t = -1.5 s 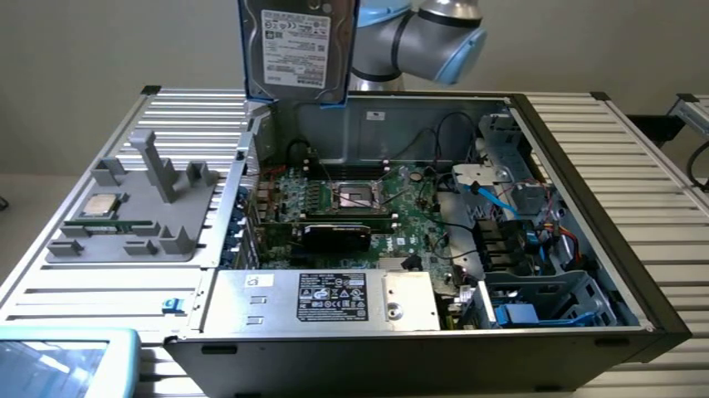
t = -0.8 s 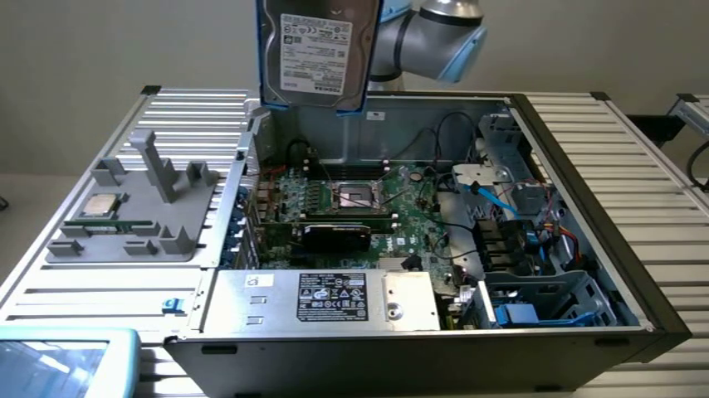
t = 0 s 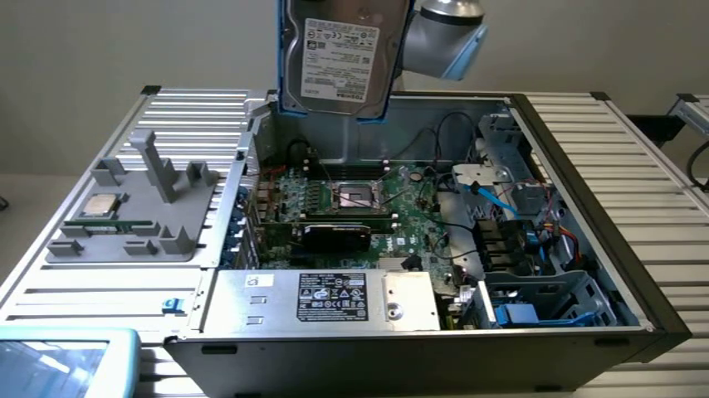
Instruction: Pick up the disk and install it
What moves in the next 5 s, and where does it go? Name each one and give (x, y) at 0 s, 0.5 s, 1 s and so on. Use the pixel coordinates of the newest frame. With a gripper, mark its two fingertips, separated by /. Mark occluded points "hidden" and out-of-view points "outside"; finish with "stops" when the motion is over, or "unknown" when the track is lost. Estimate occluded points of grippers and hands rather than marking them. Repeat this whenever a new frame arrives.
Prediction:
hard disk in blue caddy: (343, 38) (353, 40) (363, 42) (372, 44) (385, 47) (408, 53) (430, 59) (453, 65) (476, 71) (500, 80) (524, 89)
gripper: outside outside (311, 1)/outside (327, 6)/outside (345, 13)/outside (366, 20)/(363, 5) (387, 28)/(383, 11) (411, 36)/(405, 18) (438, 44)/(429, 25) (467, 53)/(456, 32) (492, 63)/(479, 40)

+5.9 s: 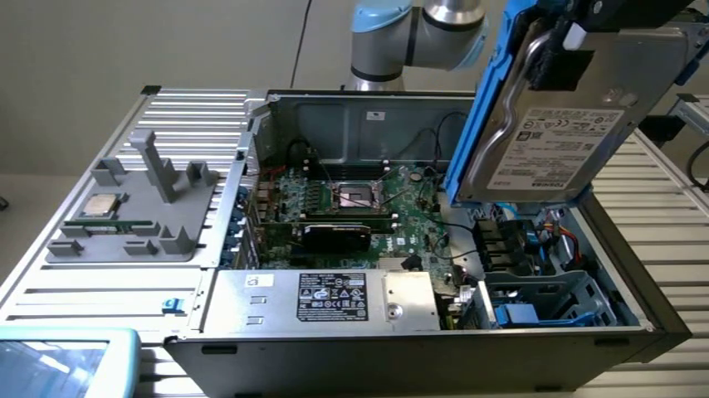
hard disk in blue caddy: (567, 106) (595, 120) (621, 133) (640, 142) (648, 143) (654, 150) (659, 159) (665, 171) (671, 182) (663, 193) (651, 203)
gripper: (541, 83)/(523, 57) (571, 98)/(550, 70) (608, 115)/(582, 83) (637, 123)/(608, 90) (642, 124)/(613, 91) (655, 127)/(624, 94) (658, 141)/(628, 107) (665, 155)/(636, 122) (670, 169)/(641, 135) (665, 181)/(638, 148) (655, 193)/(630, 159)

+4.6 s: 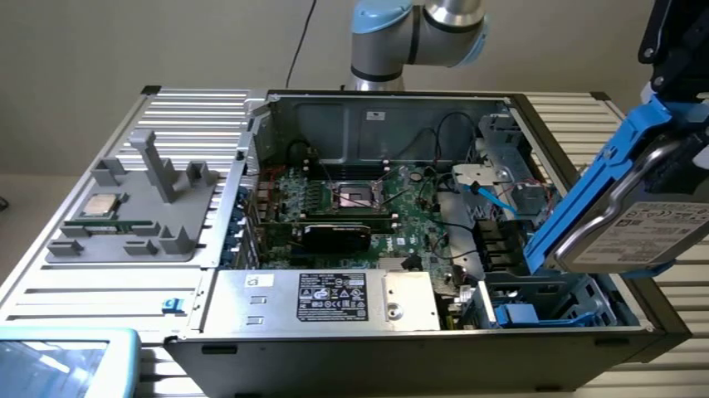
hard disk in blue caddy: (661, 196) (648, 204) (631, 209) (613, 212) (605, 217) (601, 220) stops
gripper: (663, 184)/(636, 150) (653, 195)/(628, 161) (634, 203)/(611, 170) (612, 205)/(592, 173) (601, 208)/(582, 177) (599, 213)/(581, 183) stops

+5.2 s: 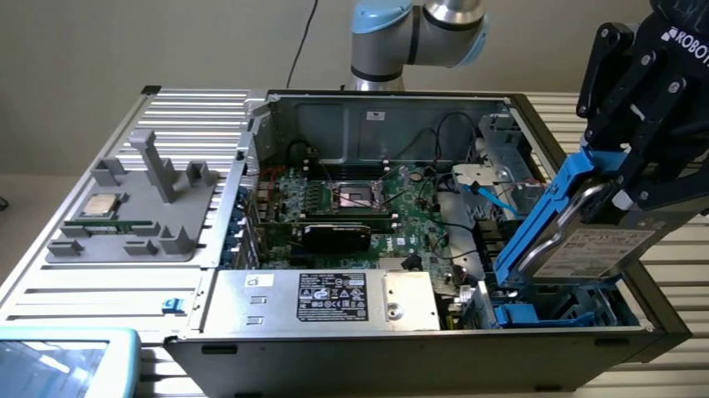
hard disk in blue caddy: (596, 223) (591, 229) (587, 234) (584, 238) (581, 242) (579, 245) (578, 245) stops
gripper: (595, 218)/(578, 188) (589, 225)/(573, 195) (586, 232)/(570, 202) (586, 235)/(570, 204) (581, 240)/(566, 210) (580, 242)/(565, 212) (579, 244)/(564, 214) stops

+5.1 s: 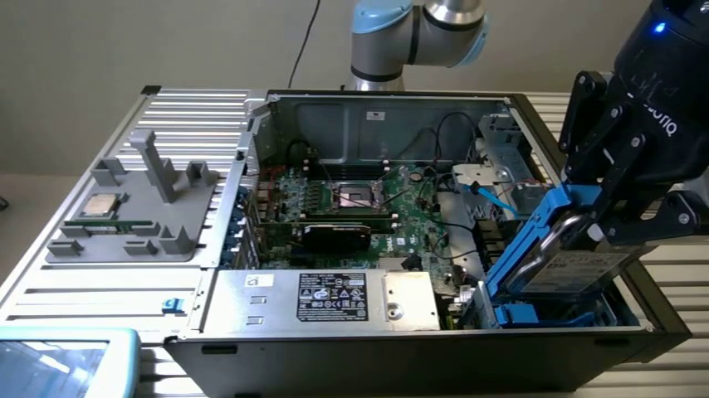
hard disk in blue caddy: (574, 248) (571, 250) (568, 254) (564, 260) (561, 264) (558, 268) (557, 270) (555, 272) (553, 276) (545, 284) (535, 298)
gripper: (574, 244)/(560, 215) (572, 247)/(558, 217) (568, 252)/(555, 223) (563, 259)/(550, 230) (558, 265)/(546, 236) (556, 268)/(543, 239) (555, 269)/(542, 240) (551, 274)/(539, 246) (548, 277)/(537, 249) (547, 279)/(536, 250) (550, 287)/(533, 244)

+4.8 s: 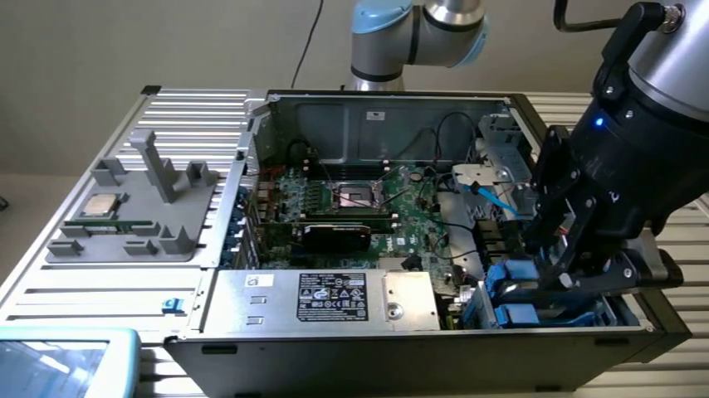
gripper: (549, 284)/(534, 247) (555, 295)/(531, 235) (556, 298)/(530, 232) (556, 298)/(530, 232) (558, 296)/(532, 230) (561, 293)/(534, 226) (561, 293)/(534, 226) (561, 293)/(534, 226) (565, 292)/(537, 226) (582, 289)/(553, 223) (596, 284)/(566, 219)

